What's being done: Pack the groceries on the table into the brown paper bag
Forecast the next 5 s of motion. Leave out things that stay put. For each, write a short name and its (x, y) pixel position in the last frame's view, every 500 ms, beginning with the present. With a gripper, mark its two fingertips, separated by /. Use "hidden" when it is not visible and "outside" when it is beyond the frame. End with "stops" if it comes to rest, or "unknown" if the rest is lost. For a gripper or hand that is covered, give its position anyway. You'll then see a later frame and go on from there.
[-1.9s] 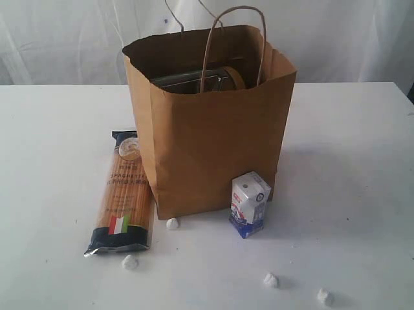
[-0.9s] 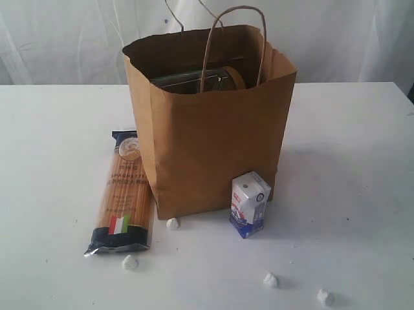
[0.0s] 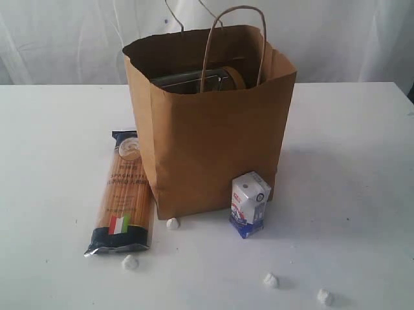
blue and white milk carton: (250, 205) (250, 205) (250, 205) (250, 205) (250, 205) (249, 203) (244, 197) (245, 201) (245, 202) (241, 202) (236, 203)
robot's right gripper: outside outside outside (341, 220)/(341, 220) (288, 251)/(288, 251) (239, 215)/(274, 188) (216, 198)/(251, 177) (231, 222)/(267, 199) (261, 228)/(298, 203) (237, 208)/(271, 181) (228, 203)/(251, 183)

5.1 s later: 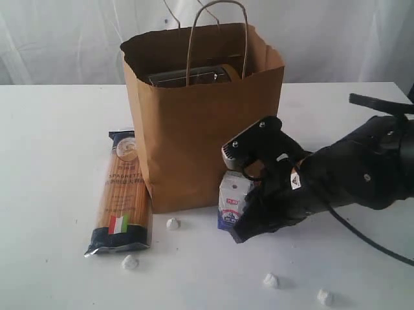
blue and white milk carton: (235, 203) (235, 203) (235, 203) (239, 203) (249, 205) (261, 211) hidden hidden (260, 19) (250, 52) hidden
robot's right gripper: (239, 209)/(256, 195) (251, 197)/(276, 178) (211, 198)/(263, 176) (214, 198)/(250, 189) (224, 208)/(259, 199) (240, 200)/(279, 190) (257, 119)/(302, 110) outside outside (223, 16)/(261, 14) (223, 40)/(267, 32)

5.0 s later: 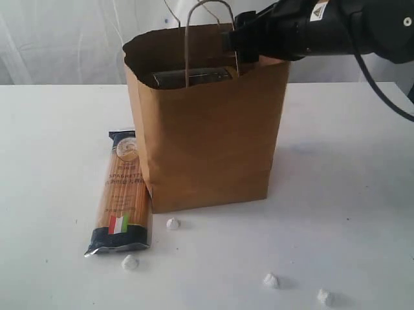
robot's right gripper: (223, 40)/(267, 32) (229, 13)/(276, 6) outside outside outside outside outside outside outside stops

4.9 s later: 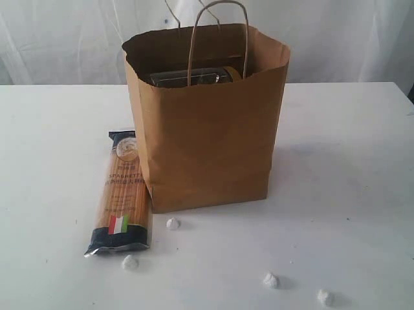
robot's left gripper: outside outside outside/(0, 104) (176, 140)/(177, 143) (271, 309)/outside (329, 190)/(331, 193) (338, 174)/(340, 178) (364, 229)/(366, 232) (385, 257)/(389, 301) (376, 239)/(381, 280) (379, 253)/(381, 266)

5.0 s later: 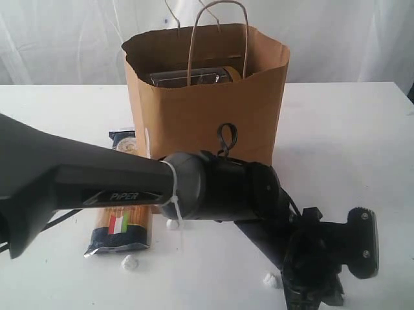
small white lump: hidden hidden (248, 125) hidden hidden hidden (204, 61) stops
robot's left gripper: (379, 253)/(381, 266) (396, 197)/(399, 211) (298, 8)/(304, 25) outside outside outside outside outside (358, 268)/(359, 274) (326, 245)/(331, 267) (303, 227)/(318, 258)

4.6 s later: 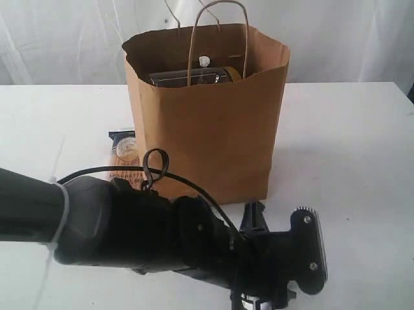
robot's left gripper: (318, 228)/(326, 259) (306, 236)/(316, 258) (322, 183)/(331, 197) (326, 57)/(339, 74) outside outside outside outside outside (74, 20)/(76, 23) (155, 185)/(167, 197)

